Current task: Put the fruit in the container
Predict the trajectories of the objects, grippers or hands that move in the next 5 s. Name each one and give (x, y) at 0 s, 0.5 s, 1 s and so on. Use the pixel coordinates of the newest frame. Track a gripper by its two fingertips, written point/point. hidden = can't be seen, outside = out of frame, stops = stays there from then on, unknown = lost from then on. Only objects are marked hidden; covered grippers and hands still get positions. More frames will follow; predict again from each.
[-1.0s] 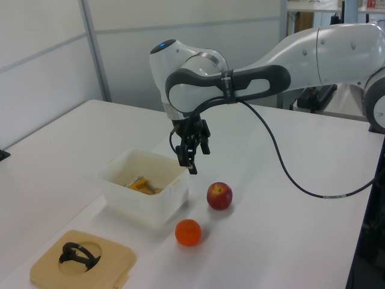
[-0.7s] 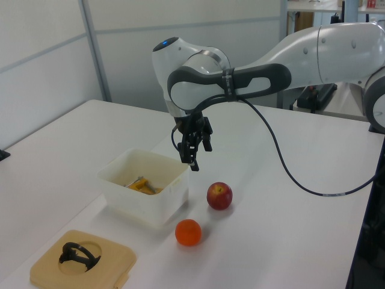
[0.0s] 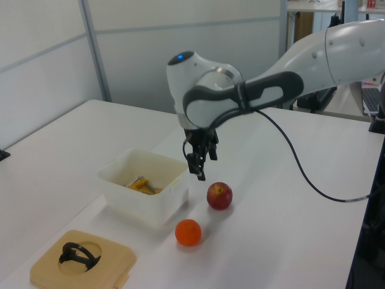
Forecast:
red apple: (220, 196) (220, 196) (220, 194) (215, 187) (188, 150) (164, 158) (167, 181) (169, 184) (170, 183) (170, 183) hidden
gripper: (214, 160)/(202, 179) (225, 172)/(217, 193) (227, 183)/(221, 205) (223, 182)/(218, 202) (198, 142)/(185, 157) (175, 154)/(160, 167) (173, 157)/(156, 173) (207, 172)/(197, 191) (210, 210)/(205, 233) (202, 215)/(198, 239) (193, 220)/(189, 244)

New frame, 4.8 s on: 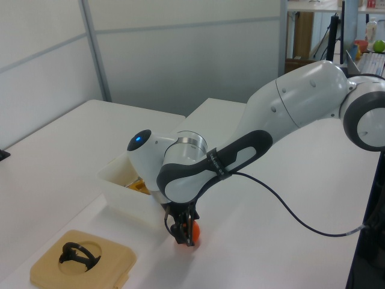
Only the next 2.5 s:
orange: (187, 231) (184, 231) (169, 193) (155, 163) hidden hidden
gripper: (196, 219)/(191, 244) (190, 221)/(186, 241) (183, 192)/(176, 212) (164, 154)/(150, 168) (165, 163)/(148, 179) (193, 153)/(179, 172)

